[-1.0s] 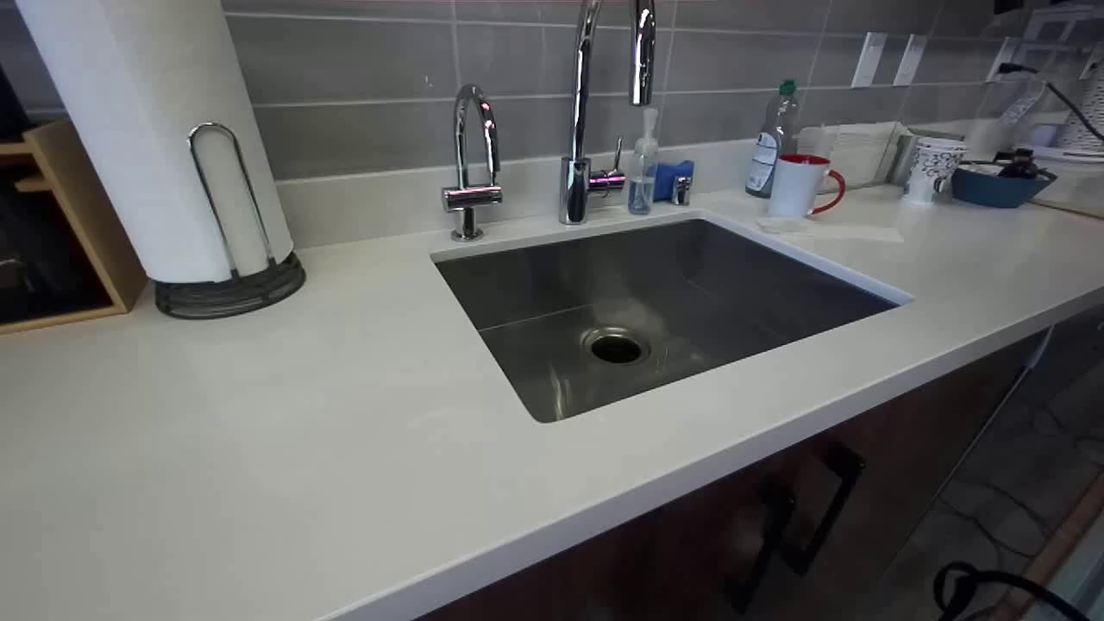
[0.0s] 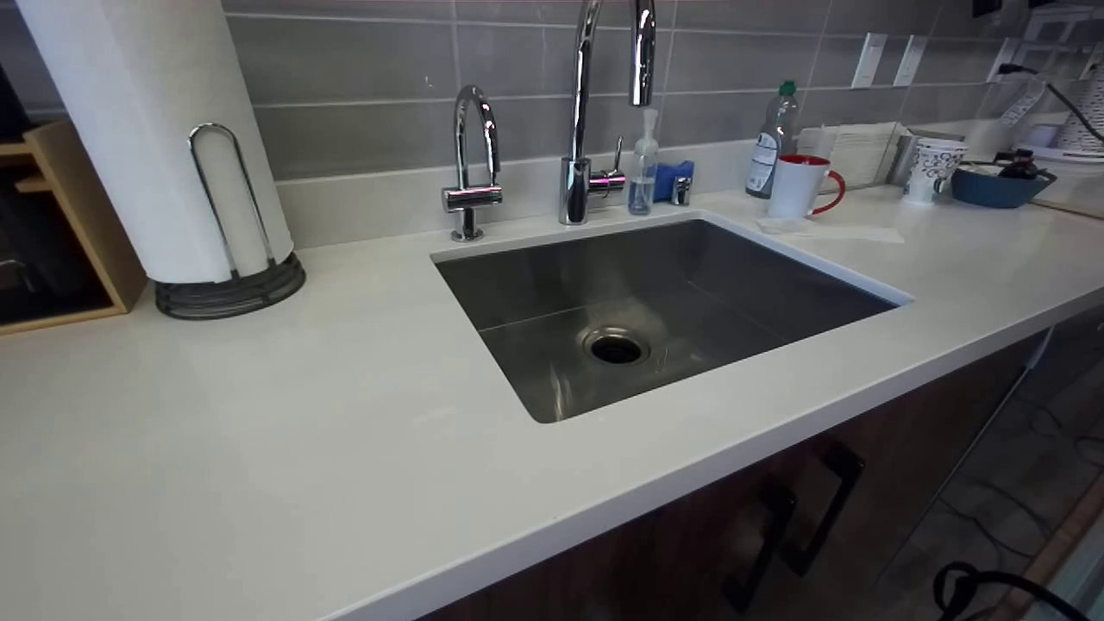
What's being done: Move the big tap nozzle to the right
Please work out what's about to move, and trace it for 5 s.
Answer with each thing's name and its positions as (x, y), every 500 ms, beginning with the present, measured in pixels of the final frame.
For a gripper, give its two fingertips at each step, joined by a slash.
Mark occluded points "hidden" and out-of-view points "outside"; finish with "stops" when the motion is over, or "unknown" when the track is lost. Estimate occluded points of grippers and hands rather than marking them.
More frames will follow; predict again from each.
big chrome gooseneck tap spout: (609, 66) (609, 66) (609, 66) (609, 66) (609, 66) (609, 66) (609, 66) (610, 66) (614, 66) (622, 66) (632, 66)
black robot gripper: (976, 16)/(997, 12) (883, 9)/(900, 7) (790, 2)/(804, 2) (743, 3)/(775, 6) (696, 4)/(747, 10) (655, 8)/(711, 14) (633, 16)/(680, 21) (630, 22)/(663, 26) (640, 24)/(666, 28) outside outside

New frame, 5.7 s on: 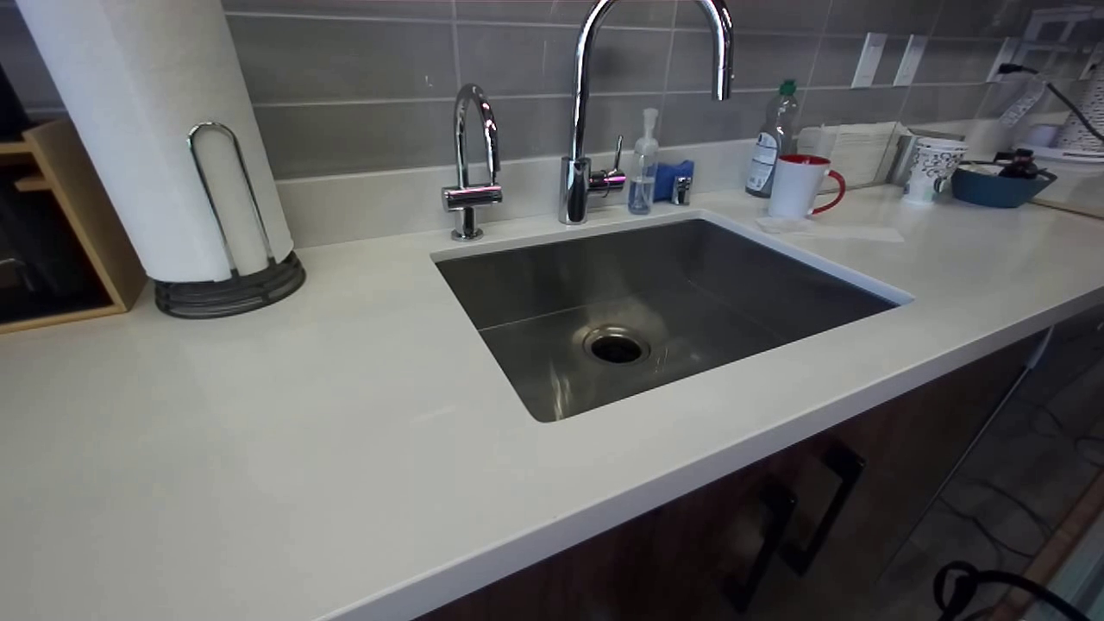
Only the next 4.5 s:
black robot gripper: outside outside (715, 19)/(757, 27) (696, 54)/(707, 58) (703, 53)/(710, 55) (711, 50)/(716, 52) (715, 59)/(721, 61) outside outside outside

